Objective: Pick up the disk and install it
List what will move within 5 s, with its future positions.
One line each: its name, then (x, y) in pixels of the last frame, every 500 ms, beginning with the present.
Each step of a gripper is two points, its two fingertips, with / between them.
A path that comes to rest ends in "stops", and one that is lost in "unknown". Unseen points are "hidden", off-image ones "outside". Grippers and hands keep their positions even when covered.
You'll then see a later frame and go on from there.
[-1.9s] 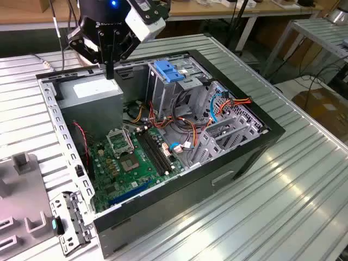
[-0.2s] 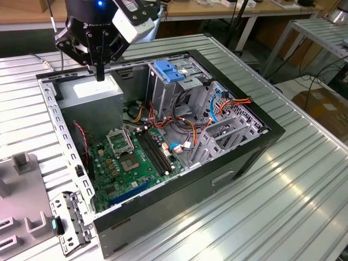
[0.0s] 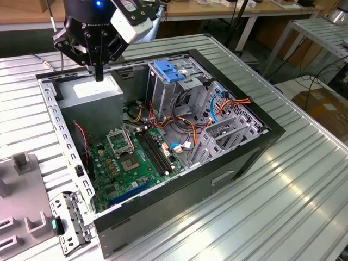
gripper: (100, 79)/(99, 79) (93, 80)/(93, 81) (83, 82)/(83, 82) (75, 84)/(75, 84) (75, 84)/(75, 84) (70, 84)/(70, 84) (59, 85)/(59, 85) (50, 87)/(49, 87) (47, 88)/(47, 88) (46, 88)/(45, 88) (42, 89)/(41, 89)

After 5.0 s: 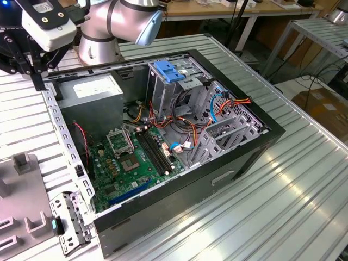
gripper: (42, 89)/(41, 89) (36, 90)/(36, 90) (27, 92)/(27, 92) (18, 94)/(18, 94) (7, 96)/(7, 96) outside outside outside outside outside outside

